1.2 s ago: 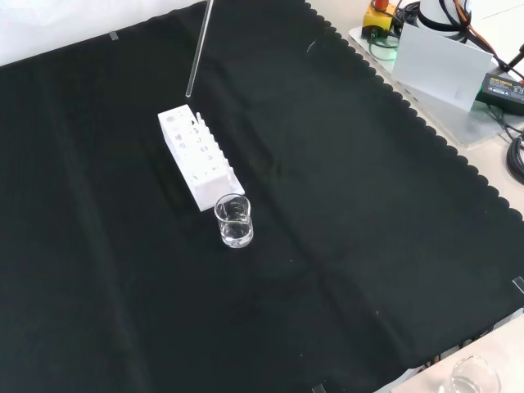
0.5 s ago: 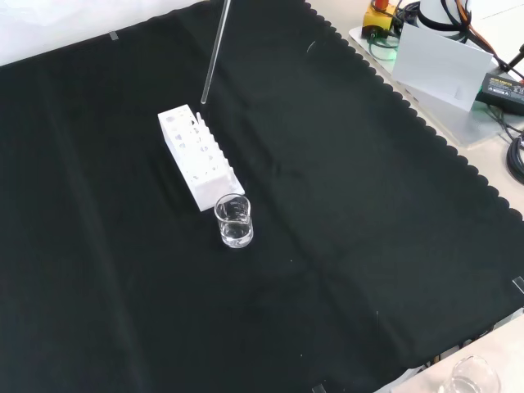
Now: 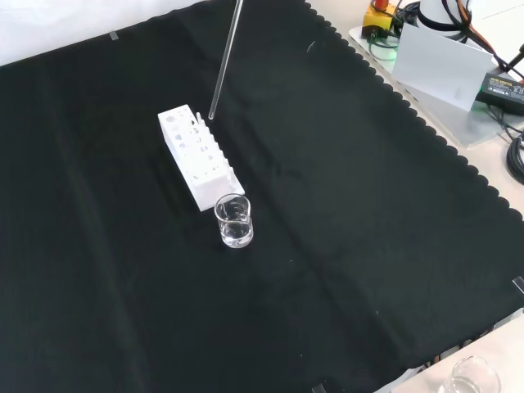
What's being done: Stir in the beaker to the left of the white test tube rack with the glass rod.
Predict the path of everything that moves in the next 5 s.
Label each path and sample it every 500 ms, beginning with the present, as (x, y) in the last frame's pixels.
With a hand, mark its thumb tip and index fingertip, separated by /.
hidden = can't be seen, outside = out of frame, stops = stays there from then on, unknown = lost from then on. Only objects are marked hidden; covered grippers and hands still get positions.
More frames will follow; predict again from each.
glass rod: (229, 46) (239, 74) (248, 102) (247, 116) (241, 122) (245, 131) (243, 141) (241, 151) (241, 159) (243, 168) (244, 175)
white five-fingered robot hand: outside outside (274, 52)/(261, 54) (268, 57)/(254, 59) (261, 66)/(247, 68) (263, 77)/(250, 81) (260, 88)/(247, 93) (256, 100)/(243, 105) (255, 108)/(243, 113) (258, 118)/(246, 124) (261, 126)/(249, 132)

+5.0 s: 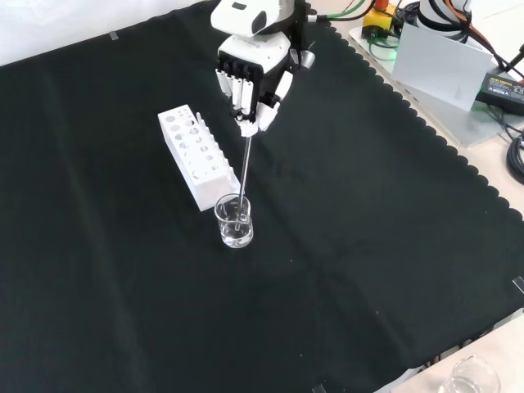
glass rod: (244, 175) (238, 179) (242, 176) (245, 173) (245, 172) (232, 179) (226, 179) (237, 171) (243, 177) (241, 178) (239, 170)
white five-fingered robot hand: (261, 126)/(249, 132) (253, 129)/(241, 135) (256, 126)/(244, 132) (259, 124)/(248, 130) (258, 123)/(247, 129) (241, 129)/(229, 136) (233, 130)/(221, 137) (248, 122)/(237, 129) (255, 128)/(244, 135) (252, 128)/(241, 136) (250, 121)/(238, 128)

